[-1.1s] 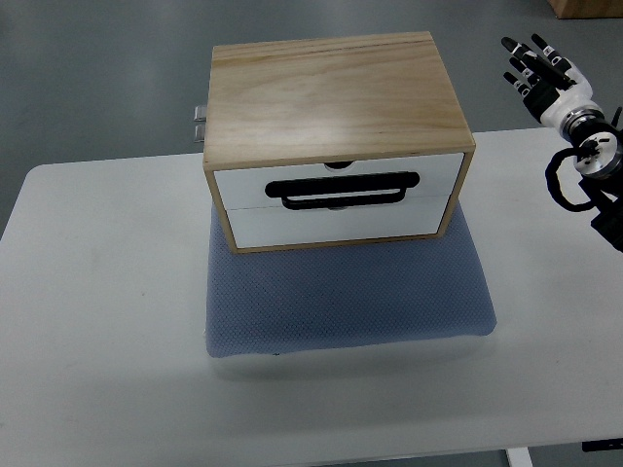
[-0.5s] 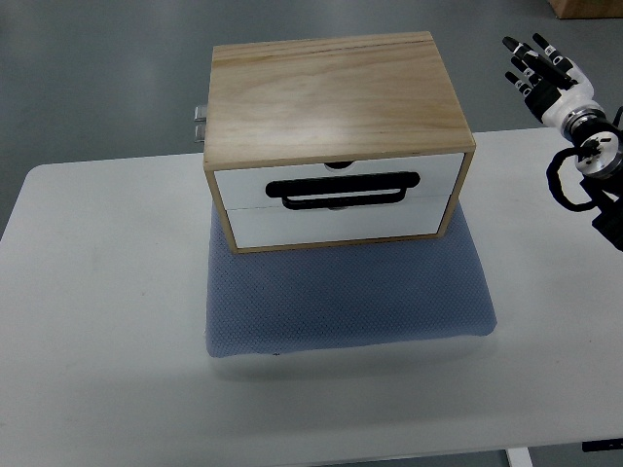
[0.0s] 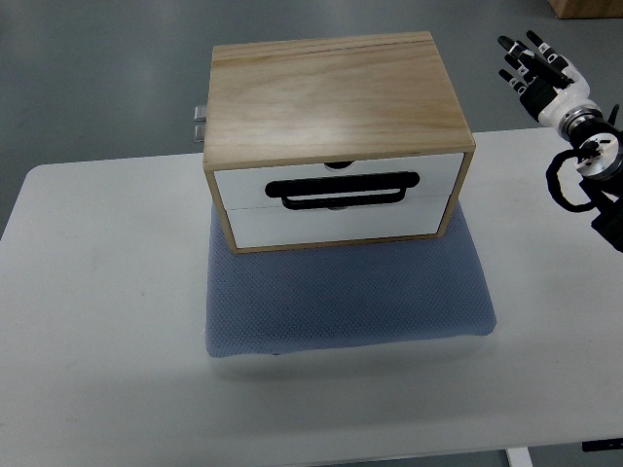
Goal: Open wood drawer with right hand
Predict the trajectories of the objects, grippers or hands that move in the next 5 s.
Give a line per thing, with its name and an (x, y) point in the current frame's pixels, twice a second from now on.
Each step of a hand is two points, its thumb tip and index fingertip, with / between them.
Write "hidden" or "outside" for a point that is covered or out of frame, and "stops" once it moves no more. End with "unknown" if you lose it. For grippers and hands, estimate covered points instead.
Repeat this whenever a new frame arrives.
black and white robot hand: (500, 39)/(529, 33) (502, 42)/(530, 36) (504, 41)/(532, 35) (513, 26)/(541, 15) outside (431, 25)/(404, 0) (424, 83)/(381, 50) (412, 178)/(343, 134) (399, 223)/(328, 169) (384, 229)/(325, 175) (374, 238)/(324, 182)

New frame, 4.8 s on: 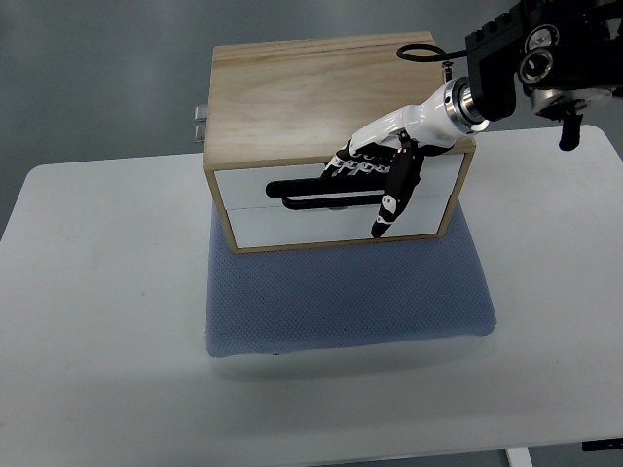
white-fronted wooden drawer with black handle: (340, 182) (340, 182) (341, 189) (343, 199) (346, 204) stops
black and white robot hand: (376, 234)/(322, 180) (373, 243)/(325, 184) (377, 254)/(325, 199) (393, 272)/(329, 224) (406, 284)/(333, 238) (404, 287)/(331, 240) (389, 280)/(318, 231) outside outside outside outside

